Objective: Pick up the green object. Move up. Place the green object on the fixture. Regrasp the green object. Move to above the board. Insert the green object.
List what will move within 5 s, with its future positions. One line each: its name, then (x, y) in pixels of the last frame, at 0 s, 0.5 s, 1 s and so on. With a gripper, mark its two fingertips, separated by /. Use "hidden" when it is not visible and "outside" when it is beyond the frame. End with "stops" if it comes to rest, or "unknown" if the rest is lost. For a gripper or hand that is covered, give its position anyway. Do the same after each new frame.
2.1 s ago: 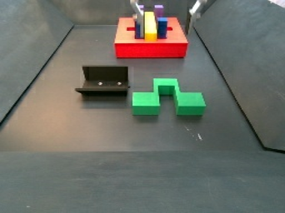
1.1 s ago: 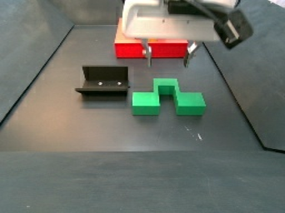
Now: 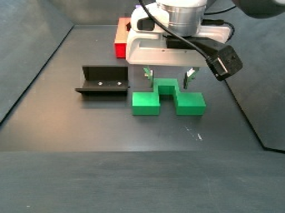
green arch-shaped block: (168, 99) (168, 99) (167, 99) (167, 98) (165, 92) (163, 86) (162, 80) (143, 73) (130, 60) (118, 56) (104, 55)
gripper: (150, 85)/(182, 86) (156, 90)/(175, 91) (157, 92)/(172, 92) (157, 90)/(171, 91) (157, 92)/(171, 93) (159, 76)/(174, 77) (151, 69)/(167, 71) (137, 59)/(154, 63) (124, 47)/(141, 50) (112, 37)/(129, 40) (96, 37)/(113, 39)

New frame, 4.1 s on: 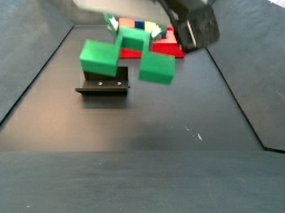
green arch-shaped block: (128, 57) (115, 56) (102, 55) (99, 56) (99, 59) (100, 62) (102, 63) (103, 67) (103, 71) stops
gripper: (122, 43)/(140, 46) (108, 37)/(126, 39) (94, 39)/(111, 40) (90, 40)/(106, 41) (87, 42)/(102, 42) (90, 47)/(105, 47) (93, 47)/(108, 49) (95, 56)/(110, 57) (90, 56)/(116, 58) (81, 48)/(116, 51) (74, 35)/(113, 39)

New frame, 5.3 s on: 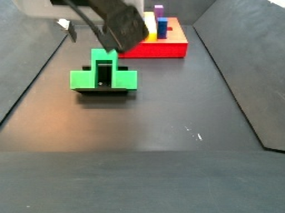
gripper: (73, 38)/(112, 40) (73, 42)/(111, 42) (73, 45)/(111, 42) (74, 43)/(113, 40) (77, 39)/(116, 35) (77, 34)/(115, 32) (79, 25)/(117, 29) (79, 27)/(116, 30) (77, 34)/(113, 35) (81, 46)/(115, 47) (83, 45)/(117, 46)

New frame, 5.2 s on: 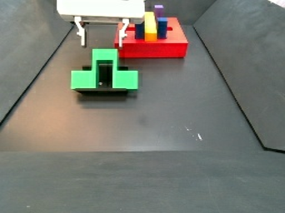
green arch-shaped block: (105, 73) (105, 73) (106, 73) (105, 73) (102, 72) (101, 71) (100, 70) (99, 66) hidden hidden hidden
gripper: (84, 46)/(118, 47) (91, 51)/(124, 53) (92, 54)/(124, 55) (87, 55)/(119, 57) (93, 59)/(113, 60) (95, 58)/(110, 59) (94, 56)/(109, 58) (95, 56)/(109, 57) (84, 12)/(101, 14) outside outside

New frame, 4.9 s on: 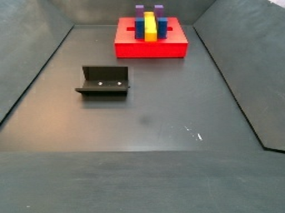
green arch-shaped block: hidden hidden hidden hidden hidden hidden hidden hidden (145, 1) (148, 3) (149, 6)

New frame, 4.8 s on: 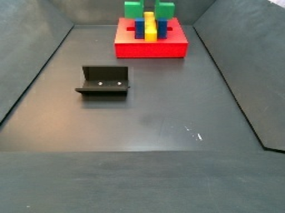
green arch-shaped block: (149, 5) (149, 7) (151, 4) (150, 6) (150, 7) (150, 7) (149, 8) (149, 8) (150, 10) (151, 13) (151, 16)
gripper: outside outside outside outside outside outside outside outside outside outside (144, 3)/(155, 3)

